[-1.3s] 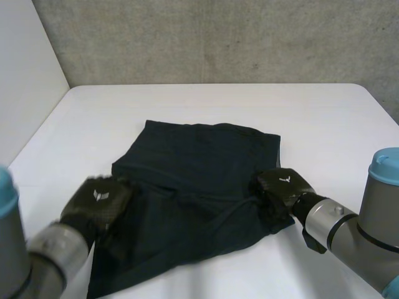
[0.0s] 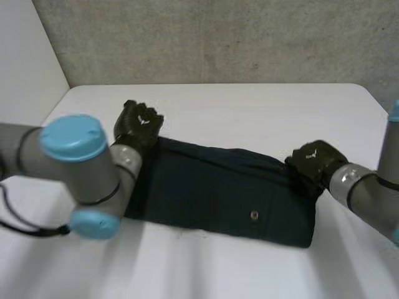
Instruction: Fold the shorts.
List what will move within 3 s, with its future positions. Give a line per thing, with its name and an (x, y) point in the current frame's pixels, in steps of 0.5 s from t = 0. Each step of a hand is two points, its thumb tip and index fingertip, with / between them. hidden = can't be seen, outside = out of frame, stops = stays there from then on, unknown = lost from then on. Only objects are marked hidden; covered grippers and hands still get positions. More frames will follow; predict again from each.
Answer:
dark shorts: (219, 191) (225, 181) (221, 181) (227, 186) (218, 191) (201, 195) (204, 197)
left robot hand: (156, 138)/(161, 120) (164, 131)/(171, 97) (144, 199)/(143, 133) (141, 198)/(147, 135) (137, 187)/(146, 127) (152, 184)/(160, 124) (176, 201)/(186, 144)
right robot hand: (298, 182)/(287, 163) (302, 153)/(288, 107) (281, 238)/(267, 192) (288, 190)/(276, 161) (257, 194)/(226, 172) (215, 228)/(170, 190) (233, 203)/(212, 152)

